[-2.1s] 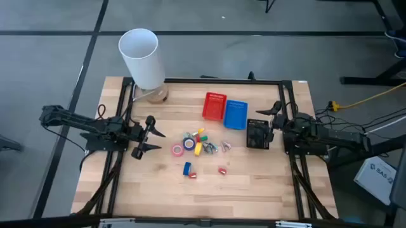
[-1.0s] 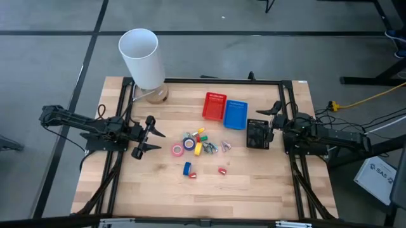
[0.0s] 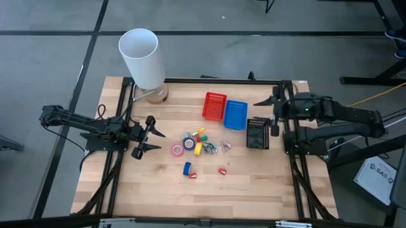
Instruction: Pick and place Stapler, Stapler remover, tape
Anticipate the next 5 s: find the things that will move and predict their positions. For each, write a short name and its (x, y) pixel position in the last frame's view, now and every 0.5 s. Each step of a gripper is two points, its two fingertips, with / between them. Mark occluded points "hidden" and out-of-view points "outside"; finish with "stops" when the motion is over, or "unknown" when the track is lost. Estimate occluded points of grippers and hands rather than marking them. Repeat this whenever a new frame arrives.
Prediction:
robot's right gripper: (252, 118)/(253, 107) (246, 130)/(245, 118) (241, 145)/(238, 134) (228, 149)/(226, 138) (220, 147)/(219, 134) (219, 146)/(217, 134) (218, 138)/(218, 126) (217, 136)/(218, 124) (218, 135)/(218, 124) (213, 139)/(211, 128) (215, 146)/(212, 136)

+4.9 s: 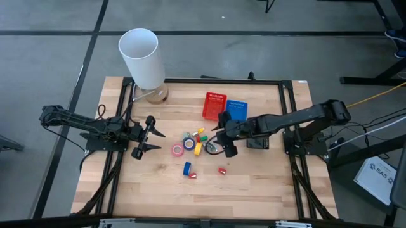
pink staple remover: hidden hidden hidden (226, 146) (226, 146) hidden hidden hidden (225, 144) (217, 141) (216, 137)
robot's right gripper: (214, 142)/(212, 132) (218, 150)/(217, 140) (223, 156)/(223, 147) (228, 155)/(228, 145) (226, 153)/(226, 143) (227, 150)/(231, 141) (228, 148)/(232, 142) (230, 146)/(231, 144) (228, 144)/(228, 143) (218, 140)/(219, 139) (218, 136)/(218, 135)

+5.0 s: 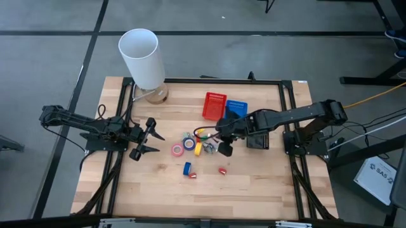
pink staple remover: (216, 137) (225, 118) (235, 112) (234, 112) (234, 114) hidden hidden hidden hidden (236, 114) (236, 114)
robot's right gripper: (218, 136)/(218, 135) (229, 117)/(229, 116) (241, 111)/(242, 110) (237, 112)/(238, 111) (236, 115)/(240, 109) (229, 116)/(233, 109) (221, 120)/(223, 113) (217, 129)/(217, 124) (215, 134)/(215, 129) (209, 142)/(209, 137) (210, 145)/(210, 140)

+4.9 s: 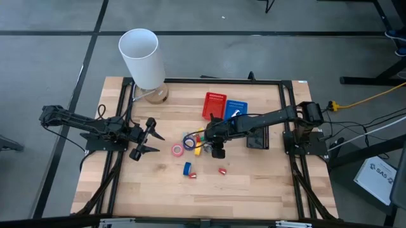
black staple remover: (208, 148) (208, 148) (208, 147) (209, 147) (210, 142) (211, 128) (223, 119) (232, 113) (231, 112) hidden hidden
robot's right gripper: (210, 144)/(210, 139) (210, 145)/(211, 140) (211, 145)/(211, 141) (211, 143)/(211, 143) (210, 136)/(210, 136) (212, 123)/(212, 123) (225, 115)/(225, 115) (239, 109)/(239, 109) (234, 110)/(234, 110) (231, 109)/(232, 108) (227, 111)/(228, 107)

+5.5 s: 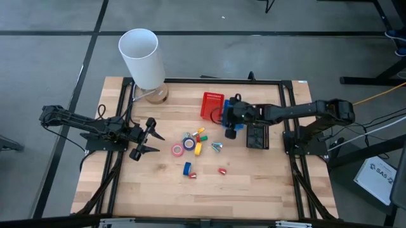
teal staple remover: (217, 146) (217, 146) (217, 146) (217, 147) (217, 147) (218, 145) (223, 136) (227, 125) (232, 111) (235, 107) (235, 108)
robot's right gripper: (218, 121)/(218, 117) (215, 138)/(215, 134) (214, 145)/(214, 141) (217, 146)/(218, 142) (220, 146)/(221, 143) (217, 144)/(217, 144) (221, 140)/(221, 140) (236, 121)/(236, 121) (237, 106)/(237, 106) stops

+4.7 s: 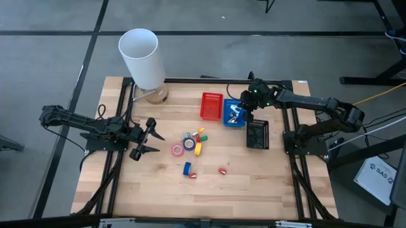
robot's right gripper: (238, 106)/(238, 106) (236, 105)/(237, 104) (234, 110)/(236, 105) (222, 118)/(223, 113) (208, 131)/(208, 129) (200, 148)/(200, 146) (203, 150)/(201, 146) (205, 147)/(204, 138) (201, 148)/(200, 139) (197, 146)/(197, 140) (196, 147)/(196, 145)

